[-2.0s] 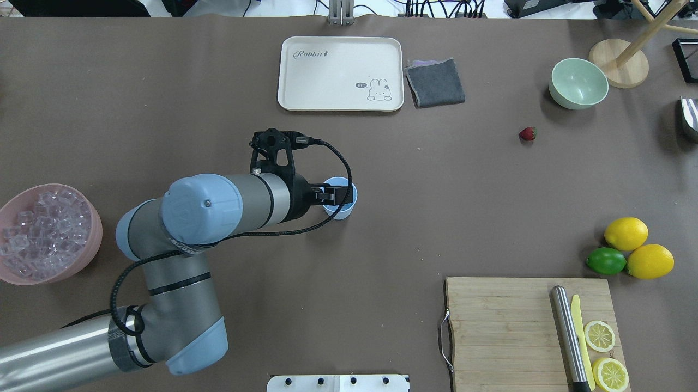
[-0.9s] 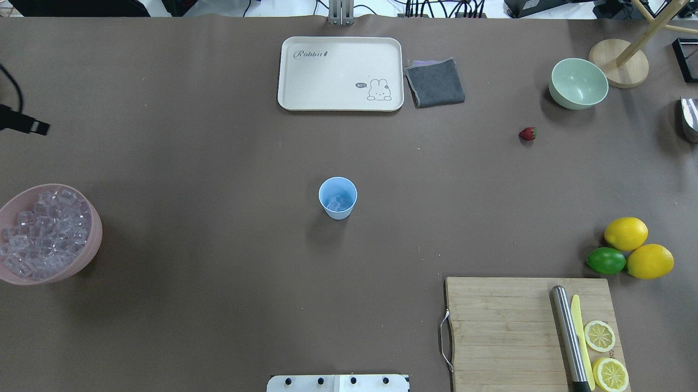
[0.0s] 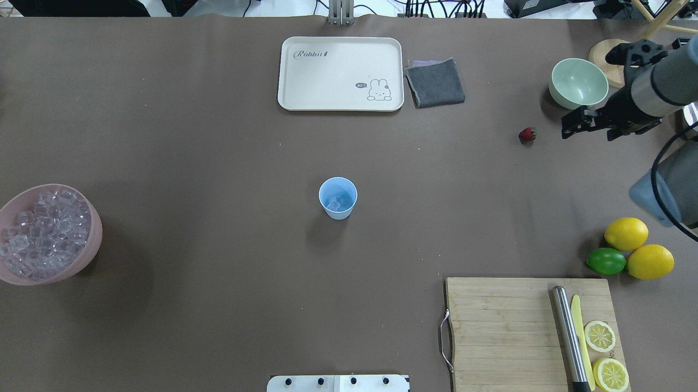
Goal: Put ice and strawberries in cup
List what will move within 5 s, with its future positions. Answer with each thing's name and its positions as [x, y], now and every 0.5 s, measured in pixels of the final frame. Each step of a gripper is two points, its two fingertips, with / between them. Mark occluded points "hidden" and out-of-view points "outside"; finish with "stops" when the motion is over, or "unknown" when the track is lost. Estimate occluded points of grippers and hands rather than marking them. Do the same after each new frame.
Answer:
red strawberry: [528, 134] [528, 134] [528, 134] [528, 134] [528, 134] [517, 133] [490, 131] [464, 128] [393, 157] hidden hidden
robot's right gripper: [569, 133]/[612, 134] [524, 133]/[564, 132] [516, 131]/[554, 131] [517, 134]/[551, 134] [520, 135]/[545, 135] [521, 135]/[542, 134] [514, 120]/[528, 120] [473, 115]/[488, 116] [386, 154]/[403, 156] [345, 194]/[361, 196] [336, 206]/[354, 208]

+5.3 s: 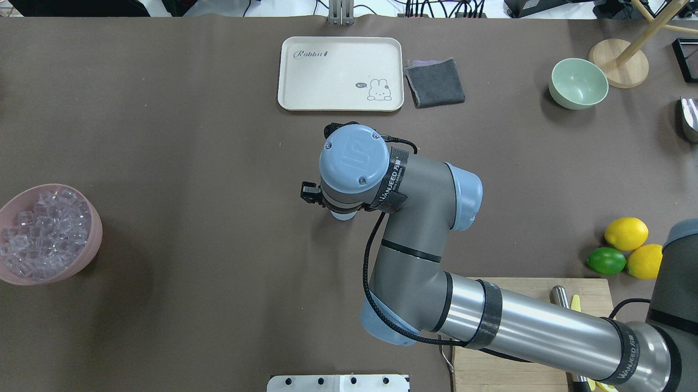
robot's right gripper: [330, 203]/[353, 206] [324, 186]/[368, 193] [374, 152]/[418, 164] [502, 117]/[548, 118] [657, 124]/outside outside outside outside outside outside outside

